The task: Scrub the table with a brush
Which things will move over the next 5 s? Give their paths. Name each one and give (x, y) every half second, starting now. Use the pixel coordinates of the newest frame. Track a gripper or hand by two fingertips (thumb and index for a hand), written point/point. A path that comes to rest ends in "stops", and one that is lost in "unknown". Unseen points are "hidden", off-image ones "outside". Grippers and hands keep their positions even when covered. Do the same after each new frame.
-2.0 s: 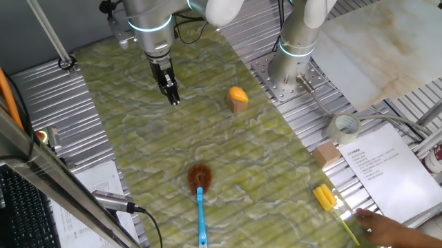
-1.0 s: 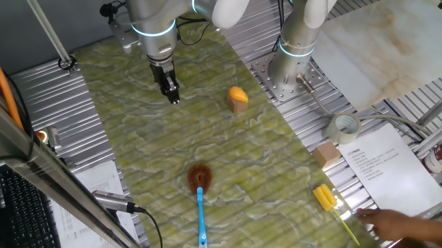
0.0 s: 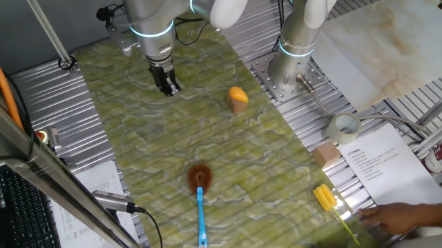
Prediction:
brown brush with blue handle: (200, 200) (200, 200) (200, 200) (200, 200) (200, 200) (200, 200) (200, 199) (200, 197) (202, 196) (210, 184) (223, 171)
hand on the left: outside outside outside outside outside outside (197, 233)/(185, 239) (203, 229)/(191, 234) (211, 228)/(202, 227) (225, 213)/(216, 212) (238, 199)/(229, 197)
hand on the right: (379, 227)/(359, 214) (377, 229)/(359, 215) (375, 231)/(359, 216) stops
gripper: (168, 95)/(168, 95) (168, 95)/(168, 95) (164, 101)/(164, 101) (165, 116)/(165, 116) (171, 127)/(171, 127) (171, 127)/(171, 127) (173, 132)/(173, 132) (180, 153)/(180, 153) (180, 153)/(180, 153) (181, 153)/(178, 153) (184, 162)/(178, 162)

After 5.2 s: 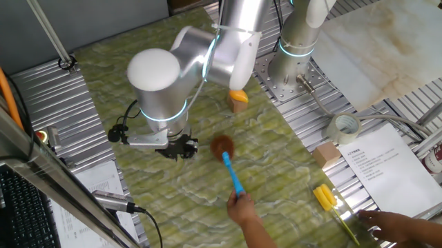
brown brush with blue handle: (229, 166) (217, 169) (204, 173) (218, 168) (220, 168) (212, 171) (206, 171) (207, 170) (210, 169) (213, 169) (218, 172)
hand on the left: (243, 194)/(233, 192) (232, 197)/(223, 196) (222, 201)/(212, 200) (233, 196)/(224, 194) (234, 195)/(224, 194) (227, 196)/(218, 196) (223, 198)/(214, 197) (225, 195)/(215, 194) (229, 192)/(219, 193) (232, 194)/(224, 199) (237, 200)/(229, 204)
gripper: (184, 161)/(178, 161) (192, 178)/(186, 178) (193, 179)/(186, 179) (197, 178)/(189, 179) (213, 179)/(201, 183) (211, 180)/(205, 182) (215, 177)/(206, 182) (223, 179)/(211, 185) (229, 184)/(217, 190) (232, 187)/(220, 192) (234, 186)/(221, 191)

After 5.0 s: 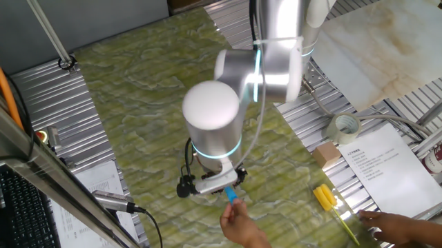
brown brush with blue handle: (218, 172) (222, 183) (227, 186) (228, 185) (230, 185) (230, 182) (230, 179) (230, 176) (228, 170) stops
hand on the left: (237, 200)/(229, 204) (240, 210)/(232, 213) (244, 212)/(237, 215) (244, 213)/(237, 215) (244, 214)/(237, 215) (243, 211)/(235, 212) (242, 209)/(233, 209) (240, 207)/(231, 206) (240, 208)/(230, 206) (246, 210)/(238, 211) outside
gripper: (234, 186)/(221, 191) (237, 190)/(225, 194) (239, 191)/(226, 195) (237, 193)/(230, 195) (237, 192)/(233, 193) (237, 190)/(233, 191) (235, 186)/(231, 187) (232, 184)/(228, 185) stops

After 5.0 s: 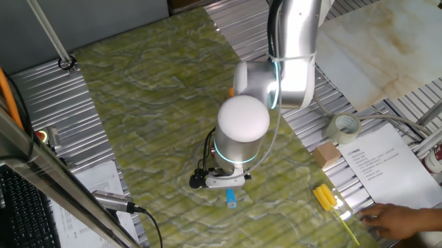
brown brush with blue handle: (227, 169) (227, 170) (228, 171) (227, 172) (225, 173) (229, 174) (238, 178) (247, 185) (242, 185) (228, 178) (219, 168)
hand on the right: (378, 232)/(361, 220) (379, 232)/(361, 220) (379, 232)/(361, 220) (378, 231)/(361, 219) (375, 233)/(360, 218) (371, 237)/(359, 218) (368, 237)/(358, 217) (376, 236)/(359, 218) (378, 239)/(359, 216) stops
gripper: (229, 183)/(225, 184) (229, 186)/(225, 186) (231, 187)/(227, 187) (228, 188)/(224, 187) (226, 188)/(222, 188) (231, 190)/(227, 190) (239, 194)/(235, 193) (248, 199)/(244, 199) (242, 198)/(238, 197) (227, 192)/(223, 191) (219, 182)/(215, 182)

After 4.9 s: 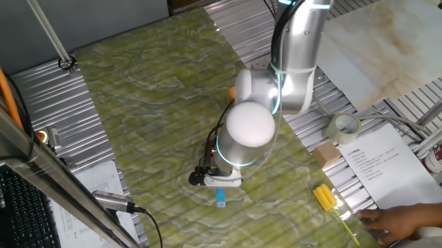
brown brush with blue handle: (218, 169) (220, 165) (223, 165) (229, 169) (236, 174) (244, 180) (249, 182) (248, 180) (243, 177) (238, 175) (235, 174)
gripper: (220, 184)/(216, 184) (222, 181)/(218, 181) (225, 181)/(221, 181) (230, 186)/(227, 185) (238, 191)/(234, 190) (245, 197)/(241, 196) (248, 199)/(245, 198) (247, 197)/(243, 196) (240, 193)/(236, 192) (233, 190)/(229, 190) (235, 194)/(231, 193)

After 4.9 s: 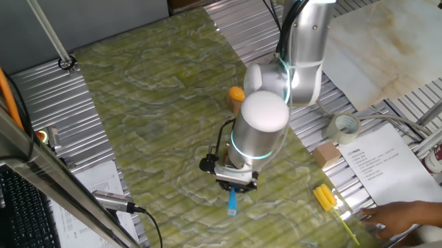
brown brush with blue handle: (234, 174) (236, 176) (238, 178) (240, 180) (232, 173) (232, 175) (242, 187) (252, 195) (255, 191) (255, 187) (244, 185)
gripper: (234, 192)/(230, 191) (241, 202)/(237, 201) (245, 205)/(241, 203) (240, 198)/(236, 197) (231, 191)/(227, 190) (233, 194)/(229, 193) (243, 206)/(239, 205) (252, 212)/(248, 211) (255, 206)/(251, 205) (253, 203)/(249, 201) (242, 203)/(238, 202)

